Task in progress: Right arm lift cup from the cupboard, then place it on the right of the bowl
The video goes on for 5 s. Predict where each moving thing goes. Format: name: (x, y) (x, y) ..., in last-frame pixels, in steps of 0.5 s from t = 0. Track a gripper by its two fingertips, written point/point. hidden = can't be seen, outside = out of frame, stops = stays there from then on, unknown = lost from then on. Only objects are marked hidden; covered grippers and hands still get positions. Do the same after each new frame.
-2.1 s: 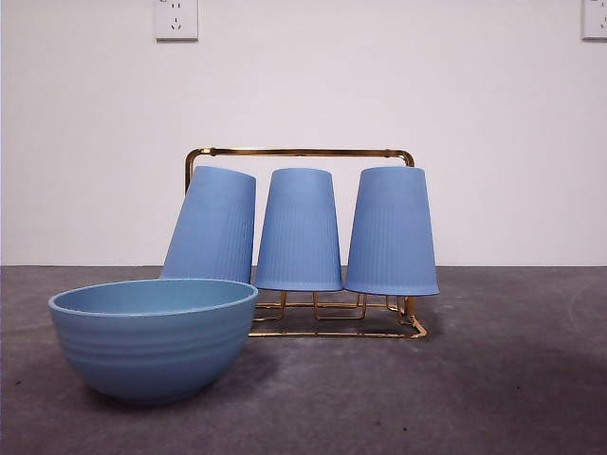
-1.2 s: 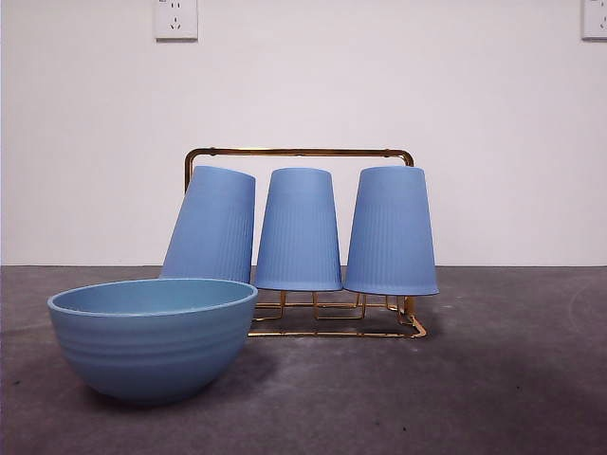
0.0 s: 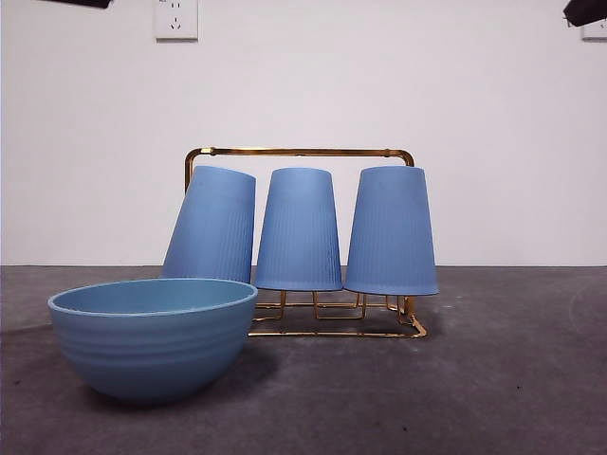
blue ribbed cup: (392, 232) (392, 232) (392, 232) (392, 232) (392, 232) (392, 232) (395, 227) (395, 191) (401, 118) (397, 111) (378, 147)
left gripper: (110, 5)/(128, 0) (110, 10)/(131, 0) (100, 42)/(126, 0) (99, 48)/(127, 0) (89, 67)/(121, 0) (81, 82)/(115, 0) (84, 82)/(119, 0) (83, 82)/(119, 0) (84, 82)/(119, 0) (104, 116)/(146, 15) (136, 175)/(192, 40)
right gripper: (531, 0)/(567, 20) (530, 0)/(567, 22) (535, 0)/(583, 68) (483, 15)/(544, 95) (396, 79)/(472, 123) (359, 163)/(437, 176) (358, 198)/(430, 201) (365, 163)/(429, 161) (375, 83)/(442, 86) (386, 56)/(454, 91) (390, 68)/(454, 153)

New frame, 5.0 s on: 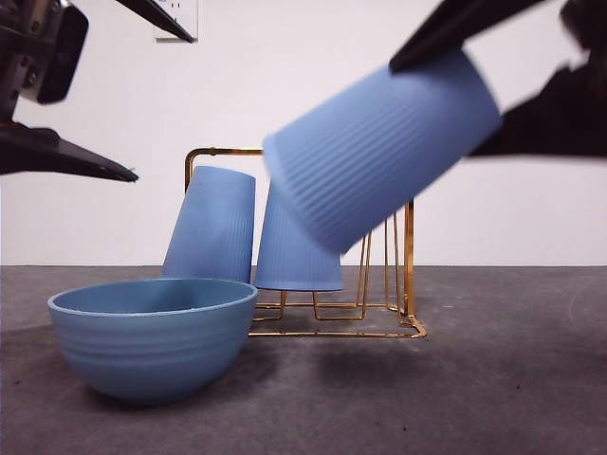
blue ribbed cup: (377, 149) (297, 163) (227, 169) (197, 133) (218, 112) (283, 177) (327, 247) (327, 297) stops
left gripper: (138, 177)/(193, 41) (185, 186)/(228, 54) (197, 170)/(241, 41) (199, 110)/(220, 73) (238, 79)/(249, 59) (321, 147)/(333, 134) (369, 233)/(383, 235) (365, 288)/(378, 295) (337, 245)/(455, 246) (273, 85)/(390, 55) outside
right gripper: (390, 68)/(454, 155) (323, 87)/(369, 188) (259, 96)/(301, 202) (229, 68)/(284, 194) (331, 68)/(395, 217) outside outside outside outside outside outside

